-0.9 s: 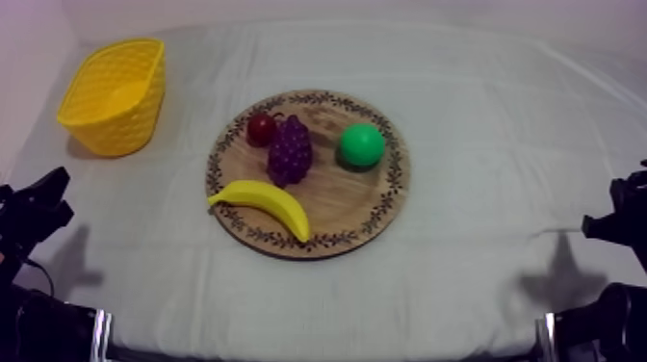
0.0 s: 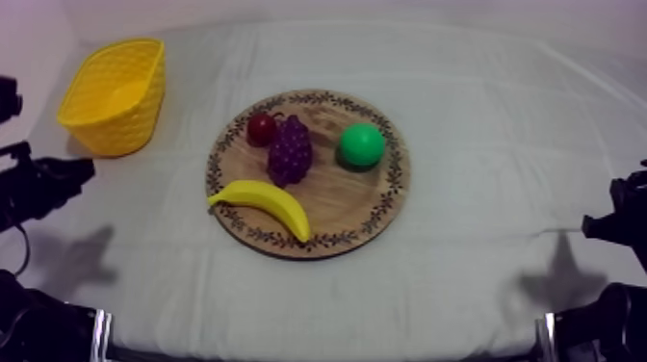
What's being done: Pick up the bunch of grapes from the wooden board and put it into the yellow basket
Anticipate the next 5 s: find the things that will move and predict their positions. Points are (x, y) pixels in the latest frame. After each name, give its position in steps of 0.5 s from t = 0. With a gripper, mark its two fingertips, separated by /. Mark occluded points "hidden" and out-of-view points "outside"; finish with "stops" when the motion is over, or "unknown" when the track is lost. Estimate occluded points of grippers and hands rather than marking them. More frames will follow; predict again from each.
purple bunch of grapes: (290, 151) (290, 151) (290, 151) (290, 151) (290, 151) (290, 151) (290, 151) (290, 151) (291, 152) (288, 138) (291, 82)
robot's left gripper: (90, 177)/(90, 177) (83, 108)/(83, 108) (149, 81)/(149, 81) (245, 90)/(245, 90) (257, 99)/(291, 103) (247, 99)/(325, 112) (254, 134)/(323, 149) (264, 146)/(327, 159) (268, 152)/(316, 162) (262, 143)/(305, 153) (266, 84)/(316, 93)

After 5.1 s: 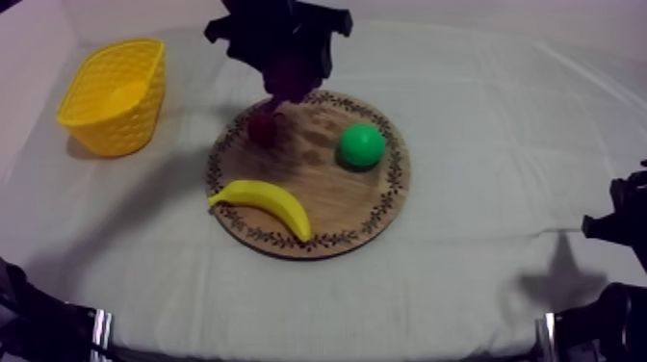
purple bunch of grapes: (291, 71) (235, 38) (139, 20) (95, 19) (106, 62) (116, 104) (121, 108) (126, 105) stops
robot's left gripper: (263, 71)/(314, 79) (211, 43)/(257, 47) (121, 31)/(161, 27) (76, 31)/(114, 23) (93, 75)/(129, 67) (90, 91)/(139, 80) (80, 75)/(132, 63) (78, 61)/(107, 55) (64, 82)/(67, 81) (57, 129)/(57, 129) (62, 182)/(62, 182)

